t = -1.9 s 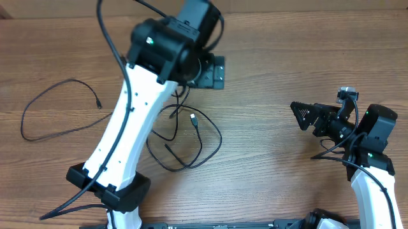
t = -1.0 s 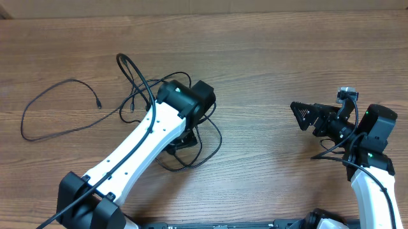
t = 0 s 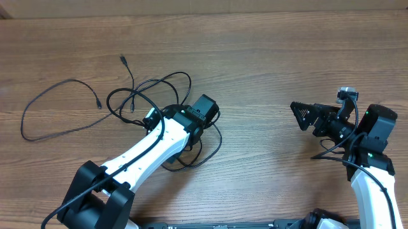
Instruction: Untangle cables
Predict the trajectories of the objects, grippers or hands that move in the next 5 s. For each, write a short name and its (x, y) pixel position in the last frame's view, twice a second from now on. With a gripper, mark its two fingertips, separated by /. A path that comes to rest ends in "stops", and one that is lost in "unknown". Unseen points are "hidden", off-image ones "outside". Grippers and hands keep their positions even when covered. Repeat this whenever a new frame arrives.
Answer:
long black cable: (161, 104) (161, 104) (161, 104) (173, 69) (172, 42) (133, 39) (153, 28) (94, 41) (57, 56) (55, 74) (53, 85)
short black USB cable: (185, 139) (185, 139) (185, 139) (190, 138) (194, 137) stops
robot's left gripper: (162, 151)/(178, 125) (161, 148)/(173, 128) (165, 138)/(166, 138) (182, 96)/(182, 96) outside outside outside outside (15, 46)/(25, 19) (34, 50)/(47, 20) (77, 61)/(99, 39)

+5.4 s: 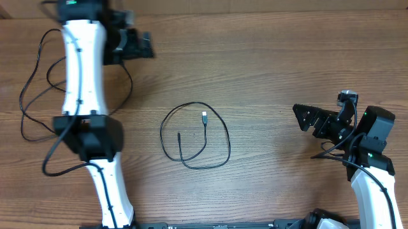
short black USB cable: (194, 137) (194, 137) (194, 137) (197, 138) (203, 132) (190, 101) (167, 85) (143, 83) (117, 104) (91, 154) (80, 160)
robot's left gripper: (127, 63)/(157, 57) (168, 89)/(197, 99) (167, 111)/(193, 122) (172, 115)/(190, 123) (176, 120)/(177, 121) (167, 68)/(167, 68) (132, 52)/(132, 52) (115, 59)/(115, 59) (94, 81)/(94, 81) (66, 148)/(66, 148) (40, 167)/(40, 167)

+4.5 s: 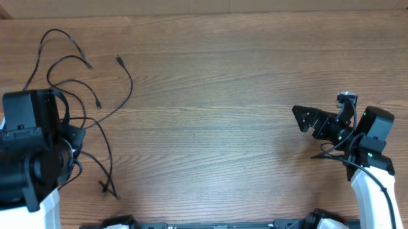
short black USB cable: (91, 154) (80, 160) (60, 167) (54, 164) stops
robot's left gripper: (66, 148)/(66, 148) (40, 167)/(40, 167) (12, 167)/(12, 167) (14, 180)/(14, 167) (20, 157)/(26, 124) outside (57, 90)/(92, 75) (131, 94)/(170, 100) (168, 97)/(202, 103) (164, 95)/(199, 100) (164, 95)/(199, 99)

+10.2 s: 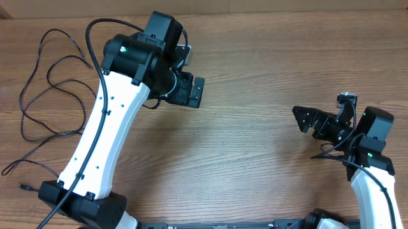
robot's left gripper: (164, 95)/(199, 99) (164, 95)/(199, 99) (164, 95)/(199, 99) (164, 93)/(199, 98) (170, 70)/(209, 80) (166, 67)/(205, 79) (128, 99)/(166, 113) (125, 122)/(158, 131) (125, 135)/(155, 136) (121, 134)/(154, 137) (114, 135)/(148, 135)

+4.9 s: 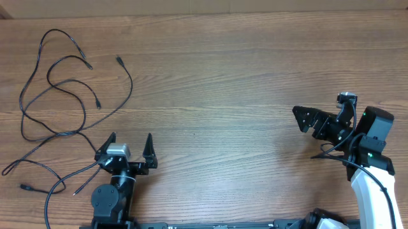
robot's right gripper: (295, 109)/(316, 113) (295, 109)/(316, 113) (295, 109)/(316, 113) (295, 109)/(316, 113) (295, 109)/(316, 113) (299, 108)/(324, 110) (294, 109)/(326, 101) (288, 128)/(322, 118) (283, 132)/(315, 125) (282, 132)/(315, 125) (278, 134)/(311, 125)

